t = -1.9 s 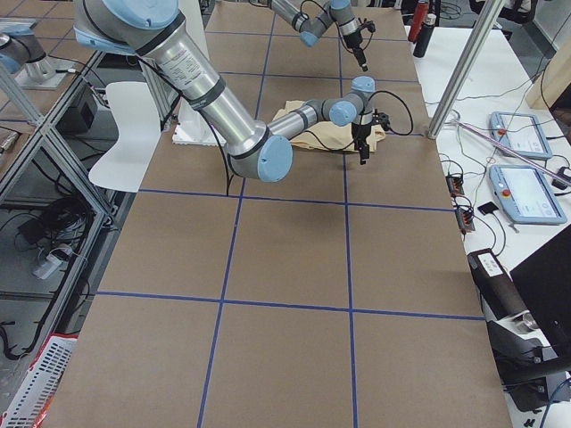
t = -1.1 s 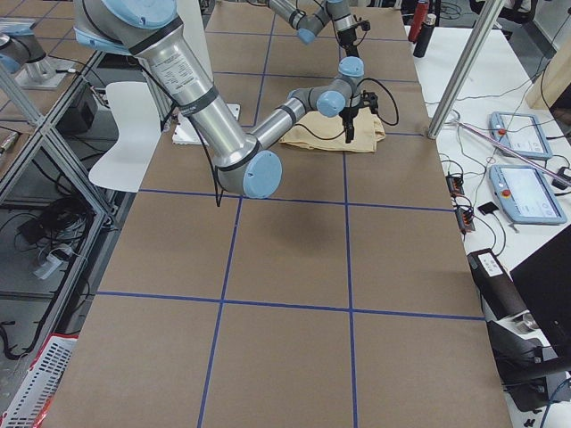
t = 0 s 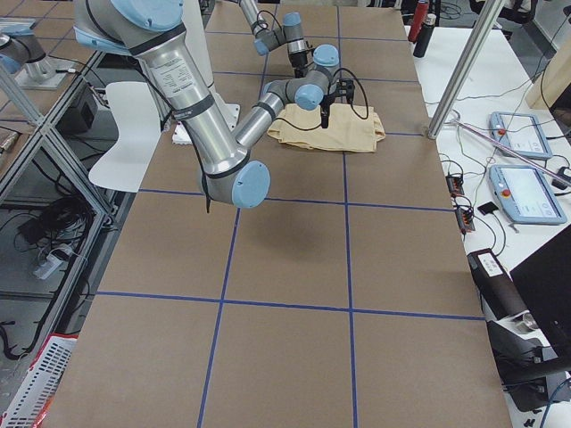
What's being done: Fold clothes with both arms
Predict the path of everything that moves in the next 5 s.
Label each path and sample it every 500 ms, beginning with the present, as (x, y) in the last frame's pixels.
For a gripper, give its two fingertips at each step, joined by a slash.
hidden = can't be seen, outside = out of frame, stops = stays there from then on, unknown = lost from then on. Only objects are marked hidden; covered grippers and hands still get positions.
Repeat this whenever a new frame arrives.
robot's left gripper: (303, 92)/(308, 93) (294, 100)/(299, 102) (291, 102)/(296, 105) (290, 103)/(295, 105) (288, 104)/(293, 107) stops
robot's right gripper: (325, 110)/(325, 128) (324, 110)/(324, 128) (324, 111)/(324, 129) (324, 112)/(324, 130) (324, 112)/(324, 130) (324, 112)/(324, 130) (322, 114)/(321, 132) (311, 118)/(305, 134) (297, 118)/(286, 131) (281, 120)/(269, 131) (280, 124)/(268, 134)

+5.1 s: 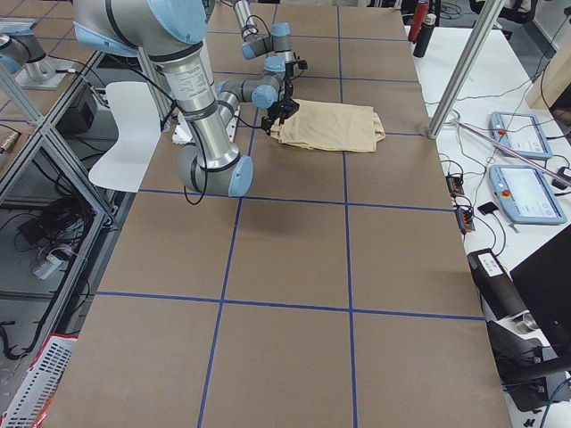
pale yellow shirt: (327, 127) (327, 127) (327, 127) (327, 127) (327, 127) (328, 127) (328, 127) (327, 127) (322, 127) (317, 126) (305, 124)
robot's left gripper: (289, 107)/(289, 107) (289, 107)/(289, 107) (289, 107)/(289, 107) (289, 107)/(289, 107) (289, 107)/(289, 107) (289, 107)/(289, 107) (289, 107)/(289, 107) (289, 107)/(290, 107) (289, 106)/(289, 106) (270, 107)/(270, 107) (250, 102)/(250, 102)
robot's right gripper: (281, 125)/(269, 135) (285, 129)/(273, 139) (284, 129)/(271, 139) (281, 129)/(269, 138) (279, 131)/(271, 138) (279, 131)/(273, 137) (279, 131)/(277, 133) (279, 132)/(279, 132) (275, 130)/(274, 130) (266, 127)/(266, 128) (253, 124)/(253, 124)

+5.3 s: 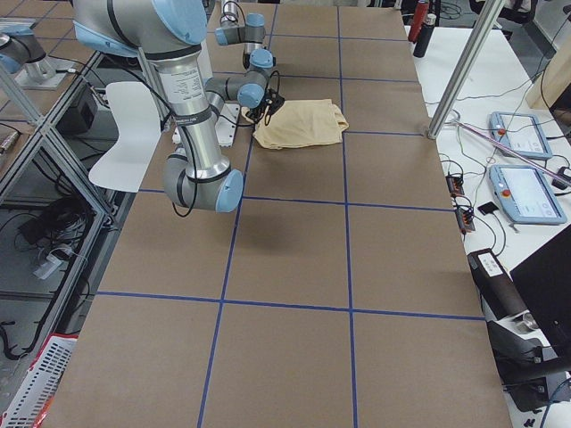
pale yellow shirt: (299, 123) (305, 122) (310, 122) (315, 122) (318, 122) stops
robot's left gripper: (251, 101)/(251, 101) (274, 94)/(274, 94) (301, 83)/(301, 83) (307, 86)/(308, 86) (320, 89)/(320, 89) (331, 98)/(331, 98) (333, 98)/(334, 99) (340, 82)/(345, 85) (350, 64)/(354, 66) (353, 57)/(356, 59) (353, 56)/(356, 59)
robot's right gripper: (257, 123)/(256, 123) (281, 119)/(281, 119) (304, 115)/(304, 116) (323, 112)/(323, 112) (336, 121)/(336, 121) (342, 122)/(342, 122) (344, 123)/(343, 124) (354, 110)/(345, 122) (338, 100)/(331, 114) (321, 108)/(319, 121) (326, 115)/(327, 128)

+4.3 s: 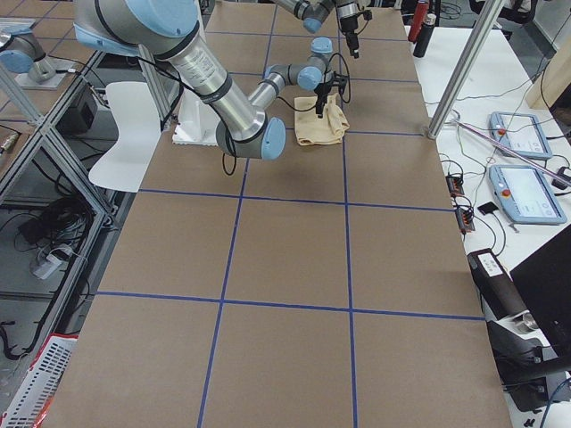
robot's left gripper: (353, 58)/(356, 60) (353, 56)/(356, 59) (352, 56)/(356, 59) (352, 56)/(356, 59) (358, 48)/(361, 51) (362, 33)/(366, 37) (366, 20)/(370, 24) (365, 15)/(367, 21) (365, 3)/(363, 13) outside/(356, 3) outside
robot's right gripper: (324, 104)/(321, 118) (323, 112)/(323, 125) (334, 114)/(335, 127) (349, 111)/(350, 124) (366, 110)/(368, 124) (379, 128)/(383, 142) (387, 162)/(392, 179) (396, 185)/(401, 203) (399, 203)/(406, 224) (389, 233)/(398, 259) (362, 255)/(368, 284)

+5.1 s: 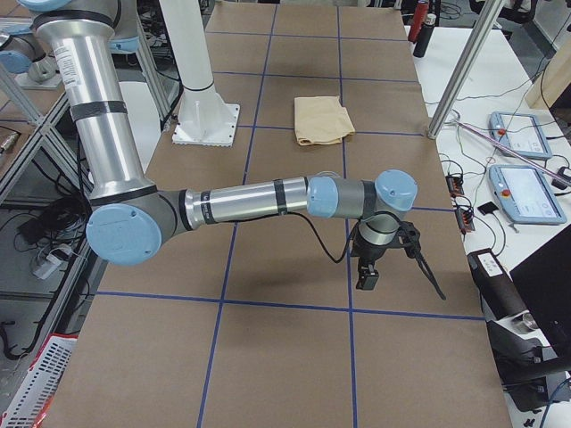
robot's right gripper: (354, 257)/(359, 287) (328, 268)/(329, 299) (319, 276)/(319, 307) (324, 270)/(323, 300) (328, 269)/(326, 299) (328, 269)/(326, 299) (329, 267)/(326, 298) (329, 265)/(328, 296) (329, 262)/(327, 292) (325, 260)/(322, 290) (323, 261)/(319, 292)

